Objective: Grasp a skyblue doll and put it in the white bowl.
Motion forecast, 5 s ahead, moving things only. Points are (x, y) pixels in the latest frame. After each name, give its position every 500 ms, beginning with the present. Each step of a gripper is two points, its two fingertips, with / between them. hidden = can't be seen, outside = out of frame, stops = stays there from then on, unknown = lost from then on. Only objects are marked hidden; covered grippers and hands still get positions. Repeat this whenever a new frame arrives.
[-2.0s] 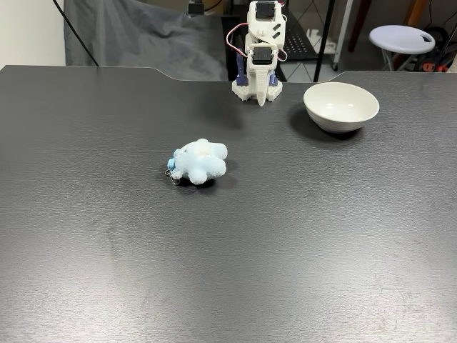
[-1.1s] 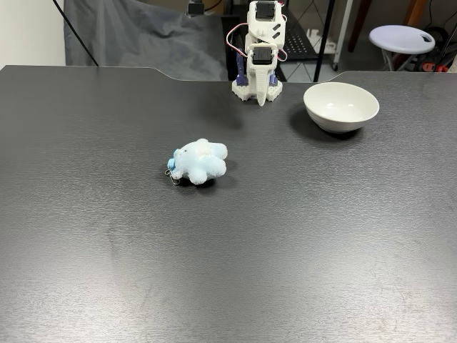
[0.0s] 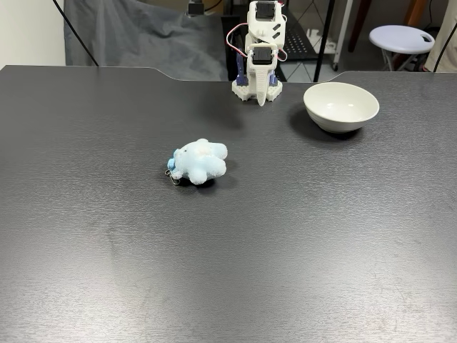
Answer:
gripper: (261, 106)/(261, 106) (261, 106)/(261, 106) (261, 106)/(261, 106) (260, 42)/(260, 42) outside outside (161, 37)/(157, 34) (182, 90)/(181, 91) (198, 96)/(199, 97) (204, 98)/(207, 99) (205, 97)/(232, 108)

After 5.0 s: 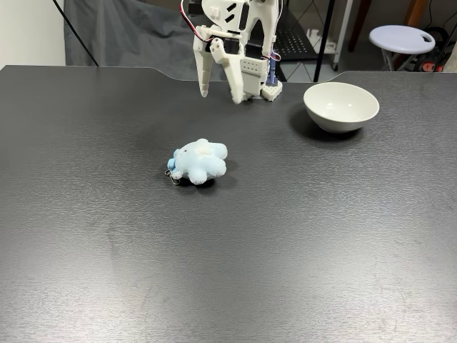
sky blue plush doll keychain: (198, 161) (198, 161) (198, 161) (198, 161) (198, 161) (198, 161) (198, 162) (199, 163) (194, 161) (186, 141) (203, 64)
gripper: (205, 97)/(232, 108) (200, 104)/(239, 120) (197, 126)/(234, 146) (192, 137)/(224, 161) (186, 136)/(215, 161) (191, 142)/(221, 167) (183, 148)/(214, 173) (185, 154)/(215, 180) (188, 159)/(215, 183) (183, 161)/(192, 169) (196, 63)/(195, 63)

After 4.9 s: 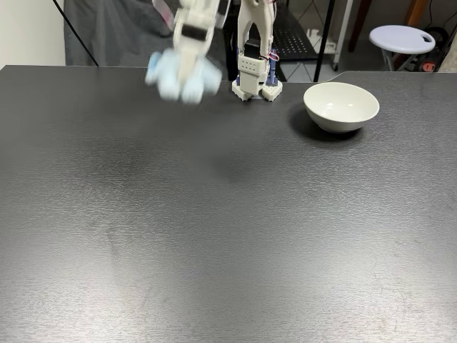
sky blue plush doll keychain: (183, 76) (283, 15) (337, 18) (344, 33) (354, 33) (351, 44) (354, 51) (356, 58) (356, 64) (357, 69) (343, 82)
gripper: (181, 95)/(181, 97) (276, 15)/(287, 6) (340, 33)/(356, 26) (333, 51)/(348, 47) (351, 46)/(365, 39) (340, 65)/(354, 60) (339, 76)/(353, 70) (354, 70)/(368, 61) (355, 82)/(370, 75) (353, 85)/(367, 78) (336, 99)/(351, 95)

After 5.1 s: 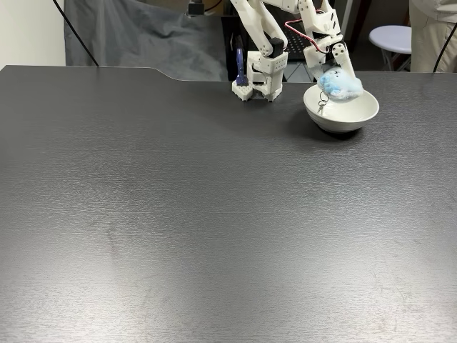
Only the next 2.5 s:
sky blue plush doll keychain: (341, 84) (345, 80) (347, 90) (347, 102) (341, 105) (338, 106)
gripper: (336, 99)/(350, 95) (342, 94)/(356, 89) (334, 102)/(367, 94) (328, 104)/(372, 97) (288, 103)/(322, 97) (268, 71)/(274, 62)

